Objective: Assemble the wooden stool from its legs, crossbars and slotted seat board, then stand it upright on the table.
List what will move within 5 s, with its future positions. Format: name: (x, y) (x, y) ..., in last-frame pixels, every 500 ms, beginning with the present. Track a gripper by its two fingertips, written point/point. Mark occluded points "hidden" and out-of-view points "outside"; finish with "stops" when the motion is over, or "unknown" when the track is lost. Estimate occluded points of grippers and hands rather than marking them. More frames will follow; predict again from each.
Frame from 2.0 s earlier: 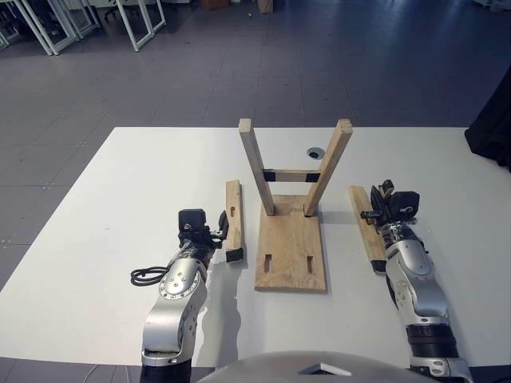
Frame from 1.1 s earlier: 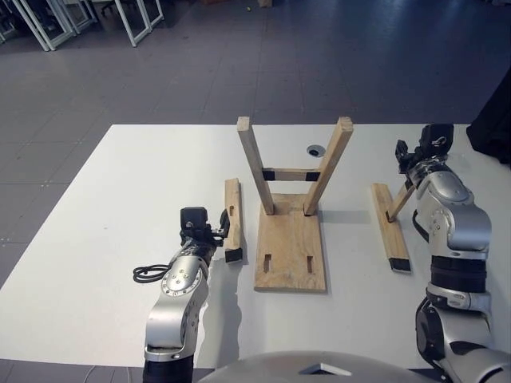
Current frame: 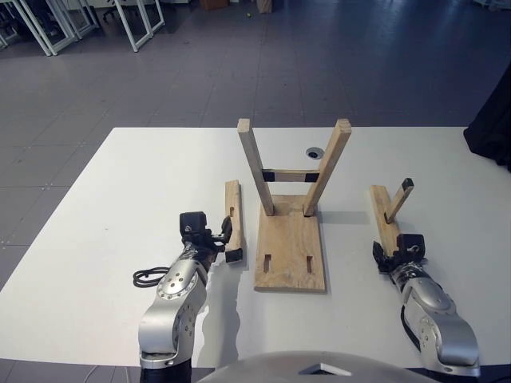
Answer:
slotted wooden seat board with two legs attached: (292, 217) (292, 217) (292, 217) (292, 217) (292, 217) (292, 217) (292, 217) (291, 216) (287, 212) (289, 204) (297, 194)
wooden leg with crossbar: (390, 219) (463, 92) (259, 100) (264, 124) (250, 137) (225, 141) (220, 168) (240, 217) (240, 218) (254, 218) (276, 217)
left gripper: (200, 215)/(229, 215) (253, 197)/(272, 207) (263, 158)/(275, 172) (277, 164)/(271, 172) (271, 165)/(261, 172) (252, 162)/(247, 172) (241, 182)/(244, 196) (243, 224)/(254, 243) (242, 225)/(252, 243) (253, 223)/(263, 241) (266, 216)/(276, 238)
right gripper: (375, 242)/(398, 239) (437, 128)/(468, 128) (293, 189)/(312, 169) (282, 208)/(299, 187) (288, 222)/(306, 201) (306, 232)/(327, 212) (319, 248)/(343, 227) (323, 265)/(348, 242) (322, 261)/(346, 238) (326, 255)/(350, 232) (332, 246)/(358, 225)

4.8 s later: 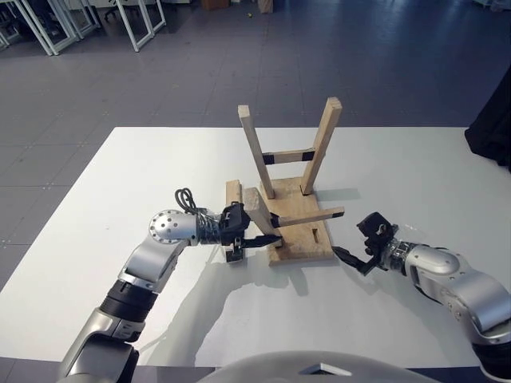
slotted wooden leg: (233, 220) (233, 220) (233, 220) (232, 220) (226, 217) (226, 150) (264, 61) (330, 73) (333, 61) (390, 104) (398, 172)
left gripper: (271, 220)/(282, 238) (259, 210)/(267, 239) (230, 196)/(245, 225) (222, 222)/(241, 234) (212, 235)/(233, 235) (210, 183)/(224, 182) (232, 119)/(240, 122) (263, 135)/(277, 148) (259, 121)/(263, 130) (246, 126)/(247, 133) (235, 156)/(247, 162)
right gripper: (331, 247)/(357, 226) (333, 244)/(359, 223) (335, 250)/(363, 231) (332, 250)/(360, 232) (342, 230)/(373, 216) (340, 148)/(359, 148) (301, 75)/(300, 87) (275, 81)/(279, 93) (298, 62)/(304, 73) (353, 112)/(357, 111) (363, 191)/(362, 175)

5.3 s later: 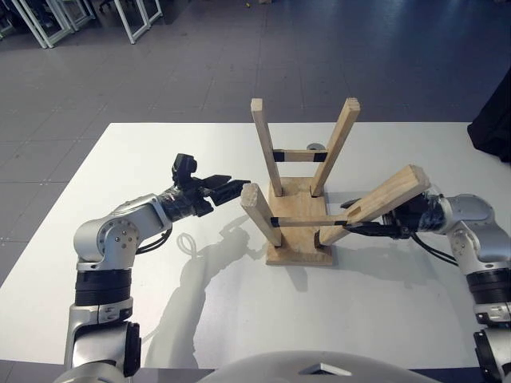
slotted wooden seat board with two legs attached: (301, 194) (301, 194) (303, 195) (304, 179) (312, 163) (313, 163) (314, 163) (315, 163) (316, 164) (315, 163) (312, 162)
wooden leg with crossbar: (276, 216) (276, 216) (278, 217) (274, 191) (279, 166) (277, 165) stops
slotted wooden leg: (370, 206) (370, 208) (367, 214) (353, 199) (349, 182) (344, 180) (338, 178) stops
left gripper: (232, 177)/(251, 182) (233, 180)/(250, 185) (233, 178)/(251, 185) (220, 150)/(239, 154) (211, 42)/(226, 41) (245, 85)/(261, 89) (280, 127)/(295, 137) (299, 155)/(318, 168) (265, 116)/(294, 122) (254, 62)/(283, 68) (236, 108)/(263, 112)
right gripper: (343, 227)/(340, 206) (344, 230)/(342, 208) (340, 234)/(339, 212) (326, 216)/(332, 196) (324, 198)/(335, 181) (321, 196)/(332, 179) (318, 195)/(330, 178) (315, 194)/(328, 177) (313, 196)/(328, 178) (315, 198)/(329, 179) (320, 204)/(330, 182)

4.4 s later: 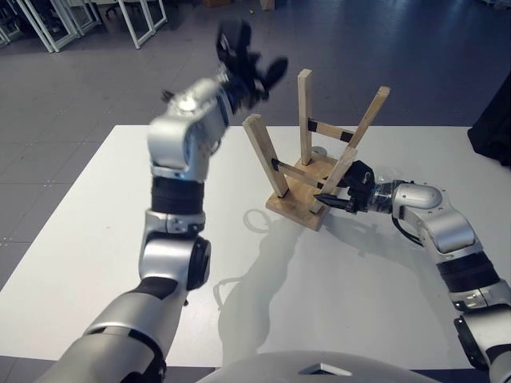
slotted wooden seat board with two legs attached: (316, 164) (313, 162) (309, 161) (306, 159) (305, 158) (305, 157) (302, 166) (297, 185) (299, 185) (300, 186) (301, 197)
wooden leg with crossbar: (278, 160) (275, 162) (272, 163) (270, 163) (269, 162) (269, 160) (257, 166) (232, 152) (241, 137) (238, 143) (232, 171)
slotted wooden leg: (335, 179) (336, 177) (337, 176) (337, 174) (335, 173) (333, 172) (293, 154) (265, 120) (287, 114) (281, 116) (265, 134)
left gripper: (257, 53)/(287, 59) (240, 98)/(267, 104) (222, 144)/(248, 148) (212, 175)/(237, 178) (214, 184)/(239, 186) (216, 192)/(241, 195) (208, 197)/(233, 199) (176, 195)/(203, 196) (180, 170)/(207, 174) (182, 167)/(207, 174) (197, 159)/(212, 180)
right gripper: (314, 196)/(329, 179) (319, 203)/(330, 181) (324, 210)/(330, 184) (330, 190)/(338, 166) (339, 129)/(355, 118) (348, 68)/(373, 69) (305, 87)/(329, 81) (257, 146)/(273, 122) (266, 152)/(283, 135) (280, 169)/(294, 157) (306, 189)/(319, 175)

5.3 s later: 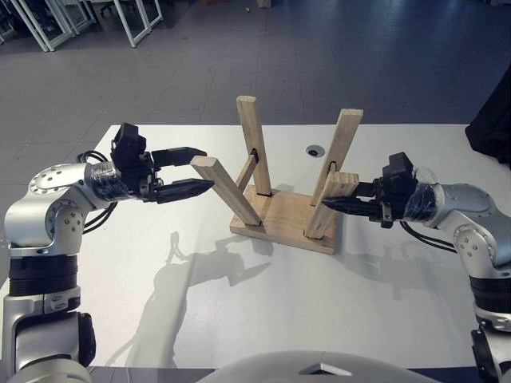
slotted wooden seat board with two legs attached: (302, 204) (300, 228) (301, 246) (306, 239) (307, 238) (307, 238) (307, 237) (306, 235) (300, 211) (305, 196) (310, 180)
wooden leg with crossbar: (228, 188) (223, 199) (221, 208) (234, 202) (237, 200) (237, 200) (238, 198) (244, 187) (244, 160) (246, 187) (249, 215)
slotted wooden leg: (255, 145) (248, 171) (243, 196) (247, 218) (248, 222) (248, 222) (248, 222) (253, 223) hidden hidden (256, 177)
left gripper: (207, 154)/(215, 183) (218, 162)/(218, 178) (224, 163)/(220, 169) (212, 141)/(216, 142) (220, 173)/(226, 182) (232, 218)/(239, 239) (241, 253)/(249, 281) (239, 247)/(245, 264) (227, 204)/(233, 219) (225, 185)/(224, 178) (223, 165)/(216, 137)
right gripper: (321, 201)/(334, 186) (335, 195)/(344, 184) (345, 191)/(351, 183) (340, 190)/(347, 189) (342, 215)/(347, 204) (344, 246)/(347, 221) (345, 270)/(346, 236) (335, 266)/(342, 248) (337, 239)/(344, 223) (358, 189)/(362, 192) (380, 139)/(379, 162)

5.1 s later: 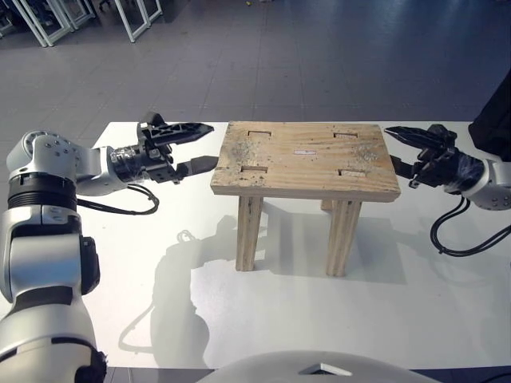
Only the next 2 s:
left gripper: (223, 161)/(214, 128) (207, 151)/(216, 132) (191, 140)/(218, 136) (184, 134)/(218, 137) (187, 131)/(221, 133)
right gripper: (384, 129)/(382, 156) (377, 140)/(388, 154) (371, 150)/(394, 152) (370, 153)/(398, 150) (371, 152)/(400, 149)

